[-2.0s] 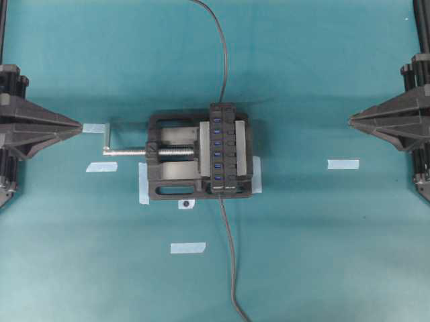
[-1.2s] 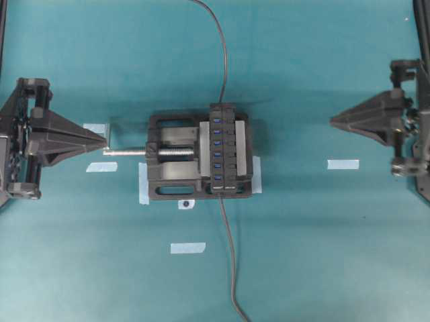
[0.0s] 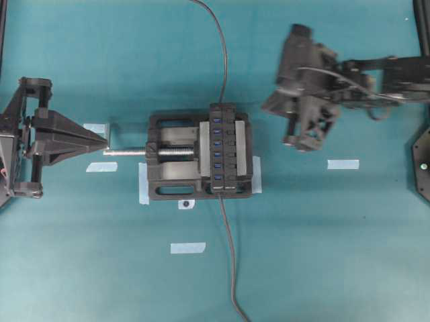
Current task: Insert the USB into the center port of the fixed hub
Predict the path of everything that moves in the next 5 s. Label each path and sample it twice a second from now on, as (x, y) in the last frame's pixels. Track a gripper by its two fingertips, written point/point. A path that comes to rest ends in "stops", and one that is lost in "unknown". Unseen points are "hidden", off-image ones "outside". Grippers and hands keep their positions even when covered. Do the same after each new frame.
black USB plug with cable: (218, 107) (218, 107) (218, 107) (218, 107) (218, 107) (218, 107) (217, 107) (217, 107) (222, 108) (219, 121) (217, 131)
robot's right gripper: (263, 106)/(263, 106) (241, 106)/(241, 106) (230, 104)/(230, 101) (224, 124)/(229, 87) (215, 126)/(221, 92) (214, 120)/(220, 90) (214, 112)/(217, 97) (214, 109)/(215, 104) (221, 106)/(222, 102) (219, 121)/(220, 117) (216, 131)/(216, 127)

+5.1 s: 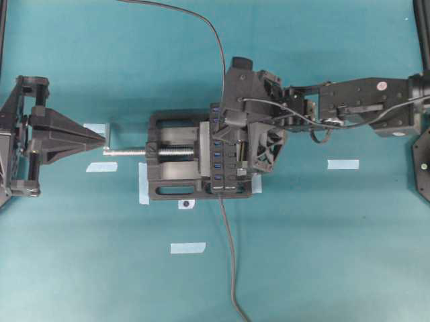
robot's right gripper: (216, 133)/(216, 129) (214, 136)/(215, 132) (214, 137)/(215, 133) (214, 138)/(215, 134) (218, 139)/(219, 135) (220, 139)/(221, 135) (222, 139)/(222, 135) (217, 139)/(217, 135) (218, 140)/(218, 136) (220, 140)/(221, 136) (221, 141)/(222, 138)

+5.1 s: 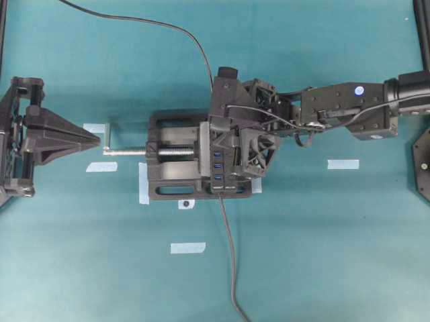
robot's right gripper: (221, 142)/(222, 138) (221, 142)/(222, 138) (220, 145)/(222, 133) (221, 152)/(226, 123) (223, 150)/(228, 121) (226, 147)/(231, 117) (234, 150)/(238, 120) (242, 152)/(245, 121) (243, 153)/(246, 121) stops

